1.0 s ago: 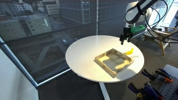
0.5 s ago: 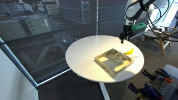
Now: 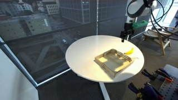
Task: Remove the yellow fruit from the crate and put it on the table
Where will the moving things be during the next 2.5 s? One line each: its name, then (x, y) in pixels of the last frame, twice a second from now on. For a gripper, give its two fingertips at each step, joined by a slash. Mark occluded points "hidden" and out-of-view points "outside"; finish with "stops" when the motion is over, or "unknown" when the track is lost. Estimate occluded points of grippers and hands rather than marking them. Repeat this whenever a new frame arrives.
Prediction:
gripper: (129, 40)/(123, 42) (131, 39)/(124, 41) (131, 38)/(124, 40) stops

